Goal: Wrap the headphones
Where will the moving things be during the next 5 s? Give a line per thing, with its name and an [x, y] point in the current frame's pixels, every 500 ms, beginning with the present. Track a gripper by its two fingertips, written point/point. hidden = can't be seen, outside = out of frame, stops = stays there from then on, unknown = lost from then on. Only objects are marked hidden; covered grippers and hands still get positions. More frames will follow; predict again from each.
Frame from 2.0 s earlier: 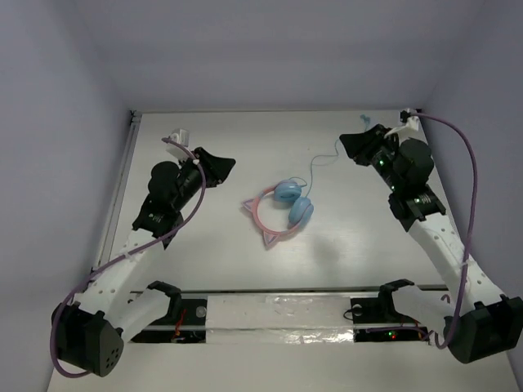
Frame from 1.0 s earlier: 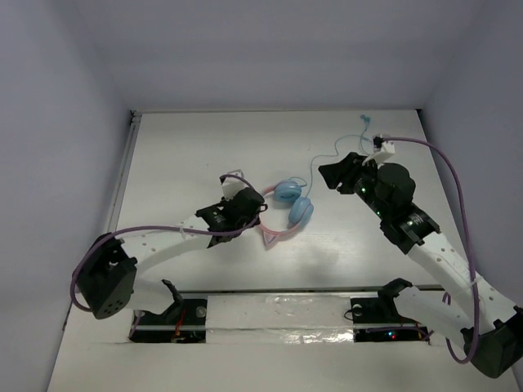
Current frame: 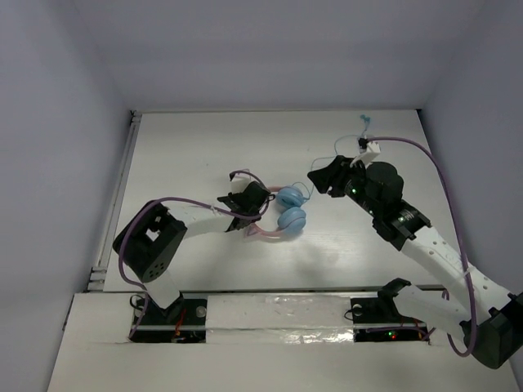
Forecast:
pink and blue cat-ear headphones: [277, 212] [279, 209] [267, 182] [253, 151] [257, 143] [261, 135] [263, 132] [266, 119] [261, 93] [259, 81] [233, 76]
robot's left gripper: [244, 214]/[251, 213] [248, 209]/[253, 209] [242, 204]/[244, 204] [215, 138]/[218, 138] [223, 125]/[225, 125] [227, 123]/[229, 123] [231, 118]/[233, 118] [232, 101]/[234, 101] [228, 77]/[230, 78] [229, 71]/[231, 71] [206, 80]/[207, 79]
robot's right gripper: [308, 173]/[318, 173] [306, 172]/[315, 172] [311, 170]/[311, 170] [299, 155]/[314, 144] [294, 155]/[304, 144] [306, 149]/[326, 135] [296, 157]/[313, 144] [291, 156]/[304, 146] [292, 155]/[303, 147] [292, 156]/[292, 156] [270, 185]/[270, 185]

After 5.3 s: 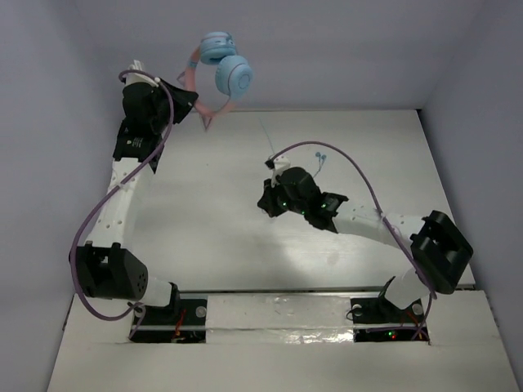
pink and blue cat-ear headphones: [218, 73] [239, 108] [258, 142] [273, 167] [276, 188] [279, 205] [292, 217] [308, 204] [316, 201] [310, 220] [304, 227]
robot's left gripper: [195, 95]/[196, 94] [203, 119]/[205, 118] [231, 141]/[233, 141] [248, 153]/[250, 154] [248, 173]/[250, 173] [245, 193]/[246, 193] [270, 208]/[272, 209] [283, 180]/[285, 181] [294, 181]/[296, 182] [285, 208]/[287, 209] [285, 204]/[287, 206]
robot's right gripper: [258, 203]/[258, 203] [261, 193]/[261, 193] [270, 172]/[270, 172] [280, 149]/[280, 149] [285, 138]/[285, 138] [322, 106]/[323, 106] [305, 107]/[305, 107] [309, 134]/[309, 134] [288, 153]/[288, 153] [307, 130]/[307, 130] [317, 139]/[317, 139]

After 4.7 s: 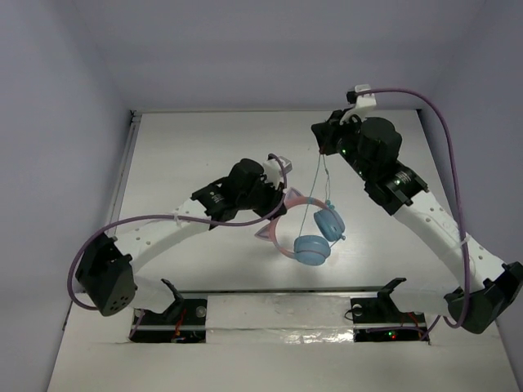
pink and blue cat-ear headphones: [306, 229] [299, 220] [291, 196] [290, 167] [288, 142] [284, 136] [280, 129] [277, 115] [275, 109] [274, 98] [247, 117]
robot's left gripper: [284, 209]/[286, 210] [280, 197]/[281, 198] [275, 180]/[276, 181] [272, 147]/[273, 148] [263, 130]/[264, 130] [255, 120]/[257, 120] [246, 121]/[248, 121] [240, 105]/[242, 105] [237, 101]/[239, 101] [232, 93]/[235, 93] [206, 116]/[208, 116]
robot's right gripper: [313, 124]/[313, 124] [326, 144]/[326, 144] [310, 155]/[310, 155] [295, 164]/[302, 161] [291, 172]/[299, 166] [289, 182]/[301, 178] [283, 197]/[291, 195] [282, 194]/[290, 192] [283, 194]/[289, 193] [275, 215]/[275, 215] [269, 232]/[269, 232]

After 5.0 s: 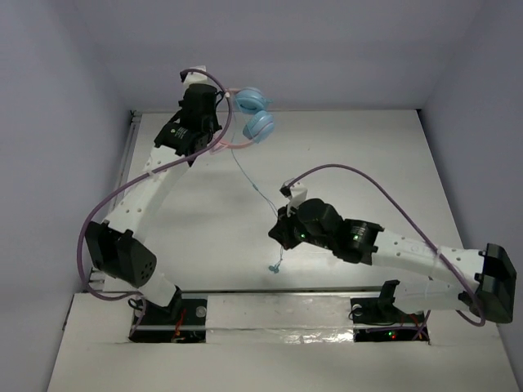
pink and blue cat-ear headphones: [245, 118] [251, 153] [259, 181] [265, 194] [271, 207] [274, 210] [275, 204] [279, 212] [281, 212] [286, 201] [290, 189]
robot's left gripper: [205, 118]/[207, 117] [208, 141]/[211, 141] [230, 179]/[233, 179] [244, 189]/[246, 190] [245, 191]/[247, 192] [246, 193]/[248, 194] [244, 191]/[246, 192] [251, 196]/[253, 197] [257, 191]/[259, 192] [261, 177]/[263, 179] [265, 168]/[267, 169]
robot's right gripper: [269, 231]/[269, 231] [280, 194]/[280, 194] [288, 164]/[288, 164] [291, 151]/[291, 151] [304, 148]/[304, 148] [304, 154]/[306, 154] [309, 142]/[309, 142] [317, 144]/[317, 144] [313, 159]/[313, 159] [295, 173]/[297, 172] [281, 174]/[283, 173]

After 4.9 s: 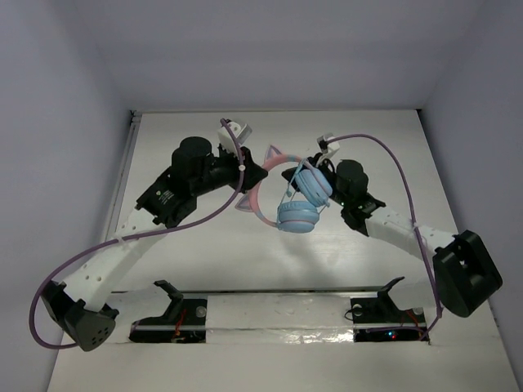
pink and blue cat-ear headphones: [290, 193] [288, 174] [284, 161] [280, 145] [277, 156] [275, 166] [278, 174] stops
robot's left gripper: [265, 170]/[267, 171] [258, 154]/[260, 155] [252, 148]/[254, 149] [242, 143]/[245, 143] [241, 151]/[243, 150] [244, 172]/[246, 172] [249, 181]/[251, 180] [253, 184]/[254, 183] [255, 185]/[257, 184] [255, 180]/[257, 180] [250, 180]/[252, 179]
robot's right gripper: [282, 172]/[285, 171] [282, 183]/[285, 181] [281, 185]/[282, 185] [282, 196]/[283, 195] [271, 206]/[272, 205] [262, 201]/[263, 201] [260, 191]/[261, 192] [263, 175]/[270, 181] [261, 173]/[270, 182] [258, 167]/[265, 180] [255, 156]/[260, 172]

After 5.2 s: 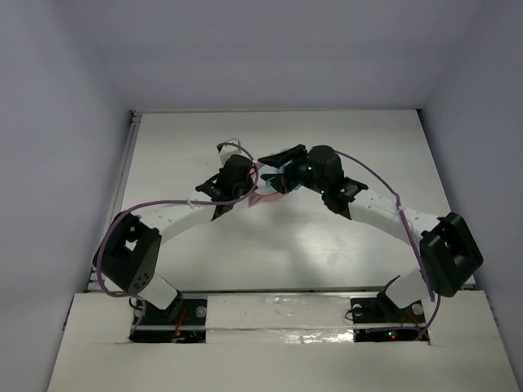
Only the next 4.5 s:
pink and blue cat-ear headphones: [277, 176] [284, 166] [296, 179] [302, 190] [301, 188] [289, 190] [282, 183] [273, 177] stops
robot's left gripper: [249, 181]/[251, 180] [256, 175]/[258, 174] [266, 184]/[268, 184] [271, 188]/[273, 188] [271, 185]/[273, 185] [254, 186]/[257, 186] [250, 176]/[252, 176] [244, 171]/[250, 171] [231, 143]/[253, 140] [186, 143]/[212, 136]
robot's right gripper: [259, 160]/[261, 175] [265, 151]/[279, 162] [275, 171]/[293, 178] [272, 187]/[296, 192] [275, 170]/[292, 176] [341, 151]/[341, 151] [334, 182]/[349, 185] [339, 181]/[357, 186] [350, 175]/[369, 180] [403, 163]/[415, 167]

